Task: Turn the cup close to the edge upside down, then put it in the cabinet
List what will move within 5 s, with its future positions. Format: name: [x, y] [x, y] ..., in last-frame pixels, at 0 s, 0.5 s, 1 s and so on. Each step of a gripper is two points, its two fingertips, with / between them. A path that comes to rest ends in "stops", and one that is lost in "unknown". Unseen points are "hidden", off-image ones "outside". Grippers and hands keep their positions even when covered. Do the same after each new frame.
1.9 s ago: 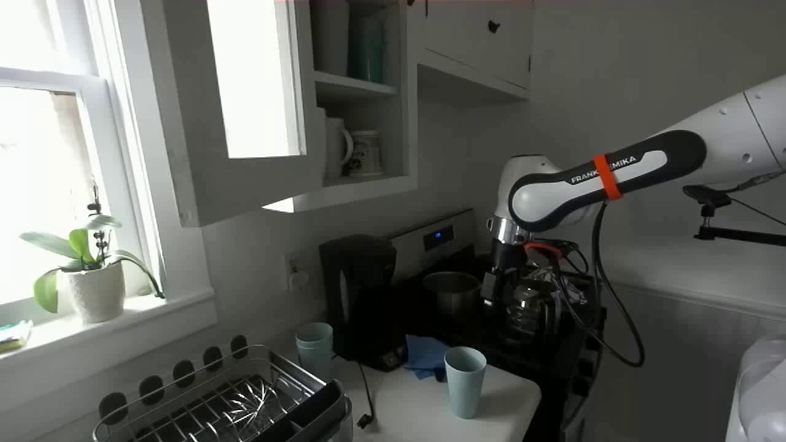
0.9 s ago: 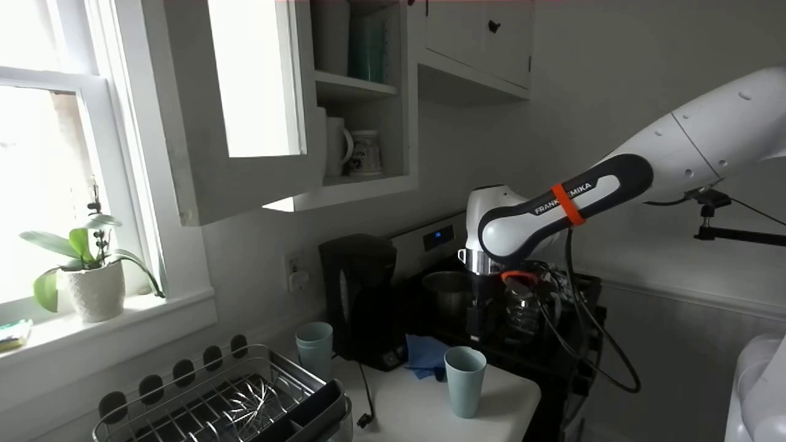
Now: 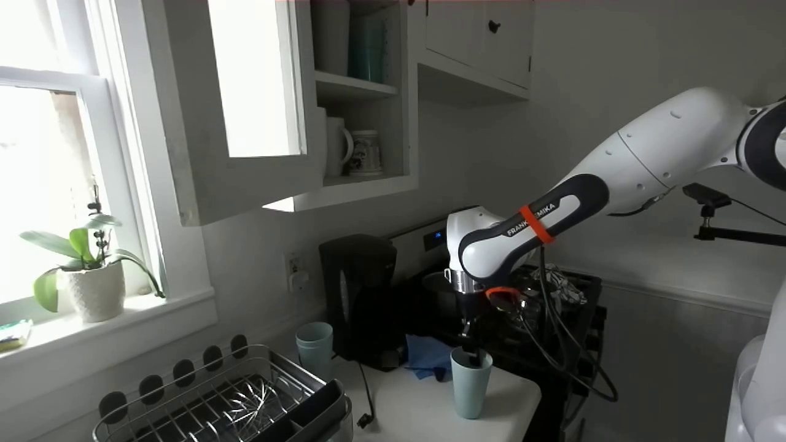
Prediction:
light blue plastic cup: [470, 382] [473, 367] [478, 362] [464, 362] [452, 363] [452, 369] [452, 375] stops
gripper: [480, 356]/[475, 364] [477, 348]/[476, 349] [482, 341]/[482, 343] [465, 344]/[465, 346] [458, 343]/[457, 352] [451, 340]/[445, 367] [451, 342]/[438, 373] [453, 344]/[429, 366] [463, 340]/[432, 351] [482, 354]/[448, 356] [481, 359]/[447, 355]

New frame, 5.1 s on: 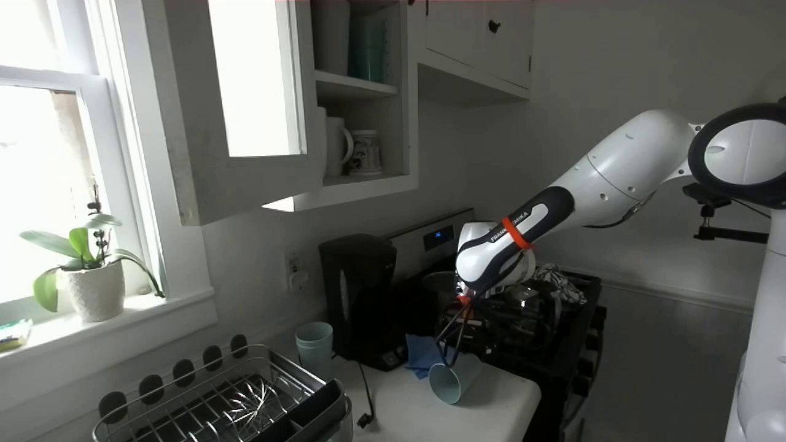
light blue plastic cup: [454, 378] [458, 380] [461, 379] [461, 373] [463, 351] [459, 309] [455, 275] [454, 253] [452, 230] [440, 198] [427, 164]
gripper: [481, 361]/[447, 355] [482, 367]/[447, 360] [484, 375]/[449, 370] [475, 372]/[448, 371] [467, 338]/[441, 345] [461, 289]/[438, 301] [445, 248]/[424, 262] [442, 242]/[421, 256] [450, 209]/[429, 224] [440, 168]/[418, 182] [428, 140]/[405, 152]

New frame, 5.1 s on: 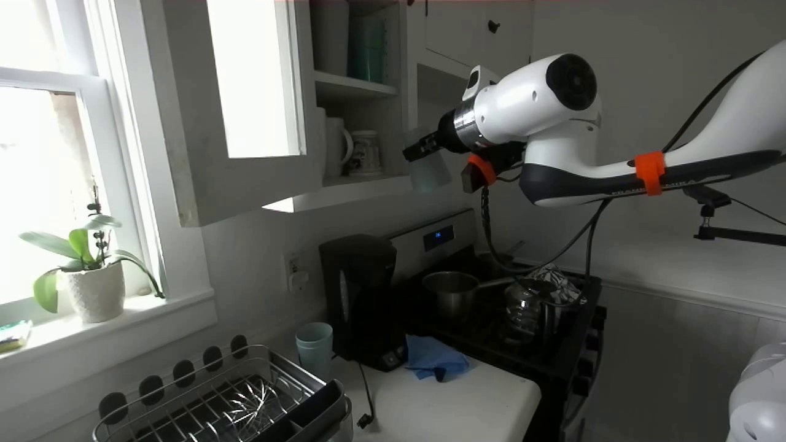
light blue plastic cup: [425, 160] [425, 144] [419, 128] [404, 129] [392, 134] [381, 140] [373, 149] stops
gripper: [428, 141]/[405, 153] [429, 133]/[406, 143] [429, 113]/[403, 117] [413, 109]/[386, 110] [401, 119]/[375, 119] [390, 127]/[364, 127] [382, 133]/[356, 136] stops

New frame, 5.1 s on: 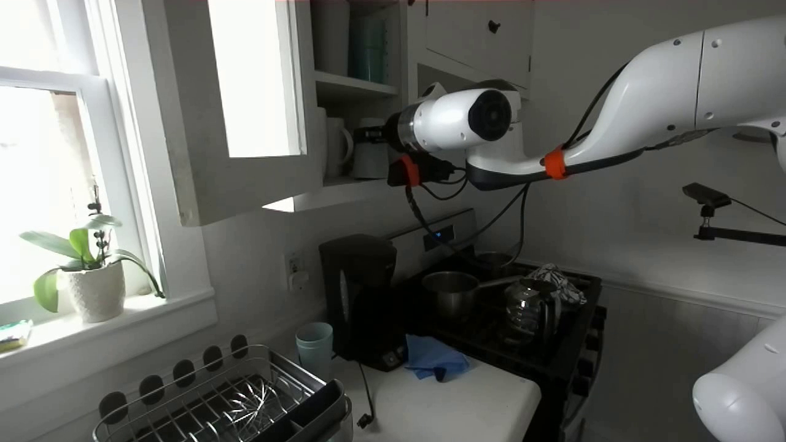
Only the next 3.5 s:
gripper: [381, 137]/[356, 138] [379, 137]/[354, 139] [377, 137]/[352, 136] [380, 138]/[347, 138] [379, 137]/[347, 139] [384, 127]/[353, 131] [394, 133]/[363, 138] [422, 118]/[391, 125]

